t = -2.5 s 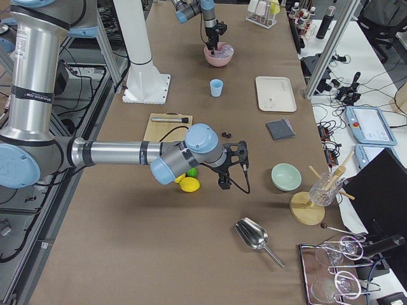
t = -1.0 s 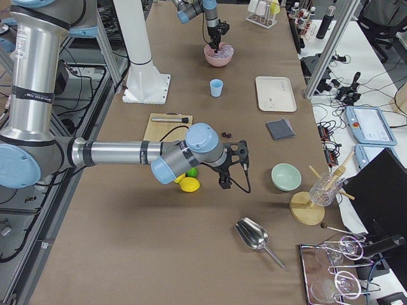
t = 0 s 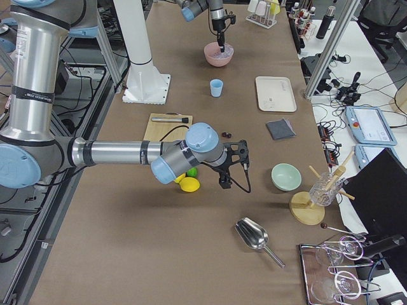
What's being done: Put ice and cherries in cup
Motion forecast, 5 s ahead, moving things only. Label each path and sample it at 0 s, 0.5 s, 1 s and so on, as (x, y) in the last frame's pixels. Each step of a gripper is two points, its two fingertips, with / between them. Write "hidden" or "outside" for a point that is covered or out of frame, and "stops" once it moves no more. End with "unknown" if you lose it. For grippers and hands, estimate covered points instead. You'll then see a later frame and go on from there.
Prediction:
clear ice cube: (223, 51) (220, 61) (218, 71) (216, 78) hidden hidden hidden hidden hidden hidden hidden
robot's left gripper: (223, 52)/(223, 53) (221, 69)/(221, 70) (218, 77)/(218, 78) (216, 78)/(216, 79) (214, 71)/(213, 75) (215, 45)/(213, 52) (223, 18)/(219, 25) outside outside stops
robot's right gripper: (228, 161)/(230, 183) (228, 161)/(230, 183) (228, 161)/(230, 183) (228, 161)/(230, 183) (229, 158)/(231, 179) (229, 143)/(230, 163) (233, 127)/(233, 144) (234, 110)/(233, 125) (229, 111)/(228, 124) (223, 118)/(223, 130) (222, 122)/(221, 133)

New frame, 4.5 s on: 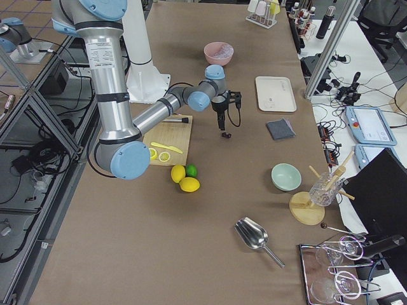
pair of dark red cherries: (226, 135) (226, 135) (226, 135) (226, 135) (226, 135) (228, 129) (229, 119) (227, 99) (223, 91) (219, 86) (215, 81)
robot's right gripper: (223, 118)/(223, 131) (222, 123)/(221, 133) (222, 126)/(220, 134) (225, 129)/(223, 135) (226, 130)/(224, 136) (225, 130)/(225, 130) (228, 116)/(228, 116) (226, 97)/(226, 97) (220, 80)/(220, 80) (215, 78)/(215, 79) (215, 77)/(214, 83)

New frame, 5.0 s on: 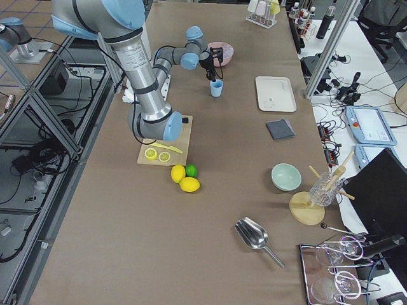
robot's right gripper: (215, 78)/(214, 82) (215, 72)/(214, 83) (227, 80)/(226, 91) (237, 99)/(239, 111) (227, 148)/(227, 164) (217, 181)/(215, 201) (202, 201)/(198, 225) (202, 204)/(198, 228) (200, 210)/(195, 235) (198, 211)/(193, 235) (196, 212)/(190, 236)

